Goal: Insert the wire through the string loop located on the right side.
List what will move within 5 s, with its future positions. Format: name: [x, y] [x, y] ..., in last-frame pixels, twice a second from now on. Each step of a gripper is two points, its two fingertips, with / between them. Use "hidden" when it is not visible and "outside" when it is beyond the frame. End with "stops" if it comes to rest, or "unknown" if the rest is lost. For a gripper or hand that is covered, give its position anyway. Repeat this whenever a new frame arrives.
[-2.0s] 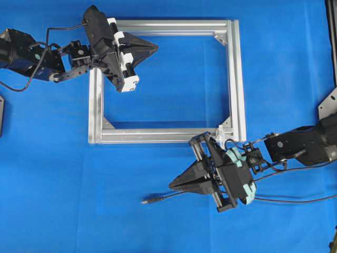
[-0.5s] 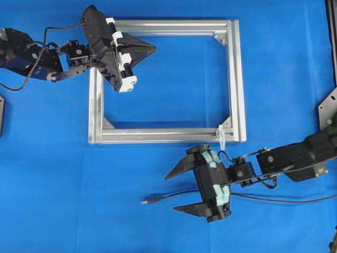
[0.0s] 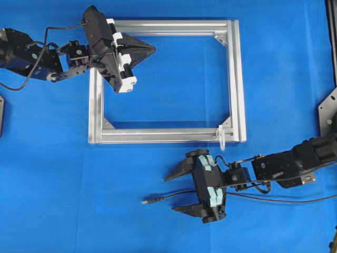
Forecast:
black wire with plug: [239, 196] [239, 195] [238, 196] [236, 196] [236, 196] [241, 195] [250, 190] [273, 175] [286, 166] [286, 154] [284, 141]
robot's right gripper: [172, 212]/[167, 183] [169, 198]/[169, 197] [168, 200]/[168, 198] [168, 202]/[167, 201] [168, 202]/[168, 201] [168, 202]/[168, 201] [195, 197]/[195, 196] [242, 177]/[242, 176] [269, 167]/[269, 166] [267, 161]/[267, 159] [261, 139]/[261, 138]

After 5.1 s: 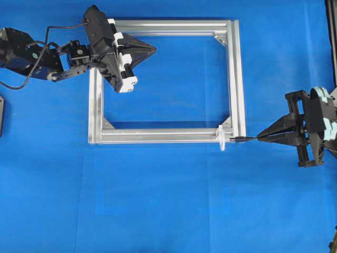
black wire with plug: [283, 140] [283, 140] [283, 140] [283, 140] [274, 142] [267, 144] stops
robot's left gripper: [152, 50]/[152, 52] [152, 50]/[153, 52] [152, 50]/[153, 52] [152, 50]/[153, 52] [153, 51]/[153, 53] [153, 52]/[154, 55] [157, 68]/[157, 71] [157, 131]/[157, 133] [168, 137]/[168, 139] [210, 140]/[210, 142] [209, 140]/[209, 143]
robot's right gripper: [261, 139]/[261, 138] [261, 139]/[261, 138] [261, 139]/[260, 138] [261, 139]/[260, 138] [243, 139]/[243, 138] [224, 142]/[224, 141] stops

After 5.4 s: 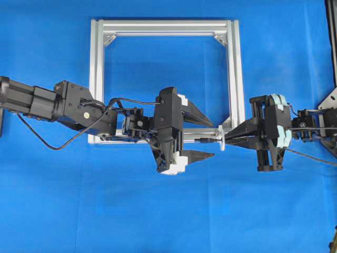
black wire with plug: [266, 144] [266, 144] [266, 144] [266, 144] [266, 144] [265, 144] [262, 143] [249, 143] [221, 145] [206, 142] [202, 140]
robot's left gripper: [210, 125]/[209, 160] [205, 126]/[205, 159] [205, 126]/[205, 159] [206, 127]/[206, 159] [206, 130]/[206, 155] [207, 140]/[207, 145] [207, 140]/[207, 145] [177, 136]/[177, 141] [114, 131]/[114, 136] [78, 126]/[78, 131] [72, 125]/[71, 130]
robot's right gripper: [224, 141]/[224, 140] [224, 141]/[224, 140] [224, 141]/[224, 140] [224, 141]/[224, 140] [224, 141]/[224, 140] [225, 142]/[224, 140] [228, 160]/[226, 125] stops

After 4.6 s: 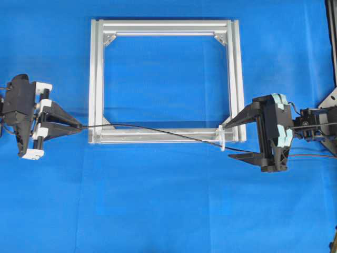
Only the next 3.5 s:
robot's left gripper: [75, 125]/[74, 130] [71, 125]/[71, 131] [72, 114]/[68, 143] [78, 113]/[73, 143] [75, 108]/[70, 139] stops
robot's right gripper: [229, 160]/[227, 125] [229, 160]/[227, 126] [230, 160]/[227, 125] [232, 155]/[230, 119] [237, 151]/[234, 114] stops

